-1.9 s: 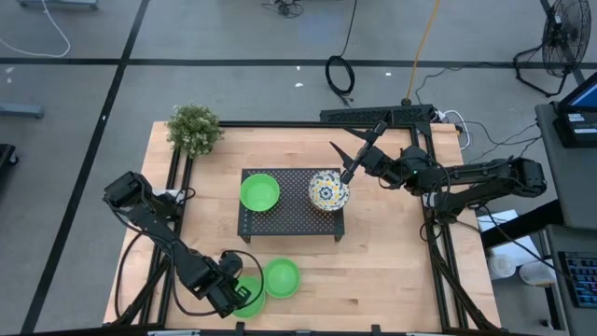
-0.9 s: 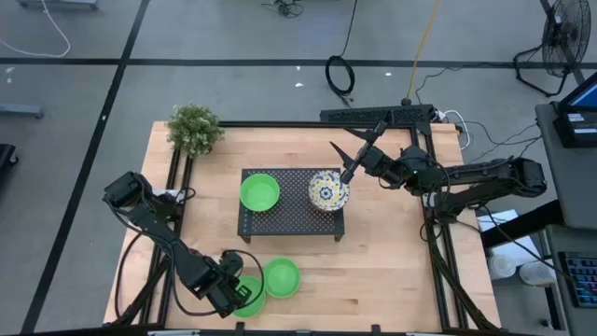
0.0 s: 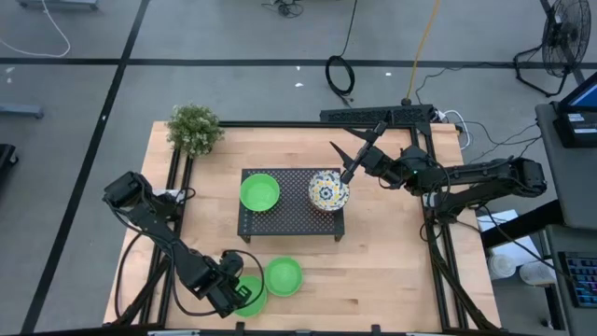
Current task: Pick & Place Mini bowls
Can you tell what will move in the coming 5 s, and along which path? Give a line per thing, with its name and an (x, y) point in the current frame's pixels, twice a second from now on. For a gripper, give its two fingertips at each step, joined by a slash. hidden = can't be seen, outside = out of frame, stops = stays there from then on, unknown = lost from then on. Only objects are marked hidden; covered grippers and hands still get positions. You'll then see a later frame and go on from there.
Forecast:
green mini bowl: (248, 296) (248, 296) (248, 296) (248, 296) (248, 295) (248, 295) (248, 295) (248, 296) (253, 297) (264, 266) (262, 209)
robot's left gripper: (233, 282)/(234, 282) (233, 282)/(234, 282) (233, 282)/(234, 282) (233, 281)/(234, 283) (233, 281)/(234, 283) (233, 281)/(234, 283) (233, 282)/(234, 282) (234, 282)/(234, 282) (243, 284)/(244, 284) (256, 254)/(256, 254) (249, 193)/(250, 193)

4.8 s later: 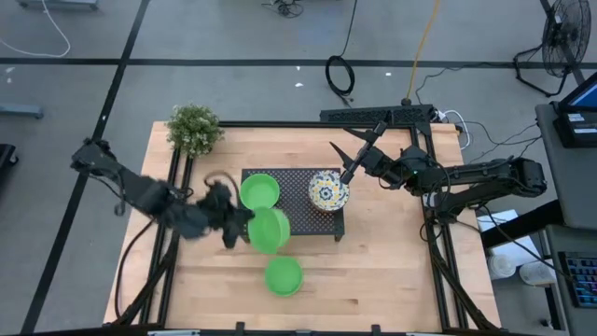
green mini bowl: (268, 230) (253, 179) (257, 191) stops
robot's left gripper: (255, 215)/(256, 216) (237, 168)/(237, 168) (241, 179)/(241, 179) (243, 181)/(243, 181) (241, 181)/(244, 184) (251, 203)/(253, 205) (262, 243)/(264, 247) (269, 274)/(271, 278) (270, 272)/(272, 276) (262, 265)/(264, 268) (265, 267)/(268, 270)

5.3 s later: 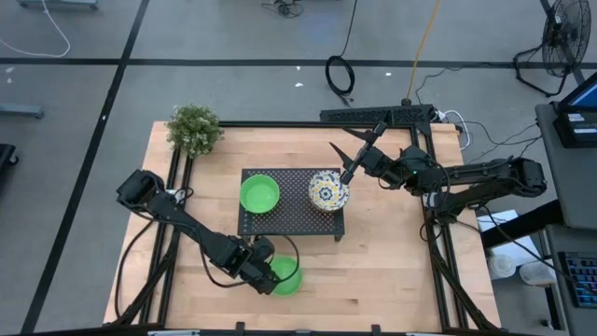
green mini bowl: (284, 275) (286, 277) (283, 279) (271, 284) (258, 289) (254, 289) (255, 290) stops
robot's left gripper: (266, 265)/(269, 269) (266, 266)/(269, 269) (268, 269)/(271, 273) (256, 283)/(260, 286) (237, 281)/(240, 285) (245, 269)/(248, 273) (251, 272)/(253, 276) stops

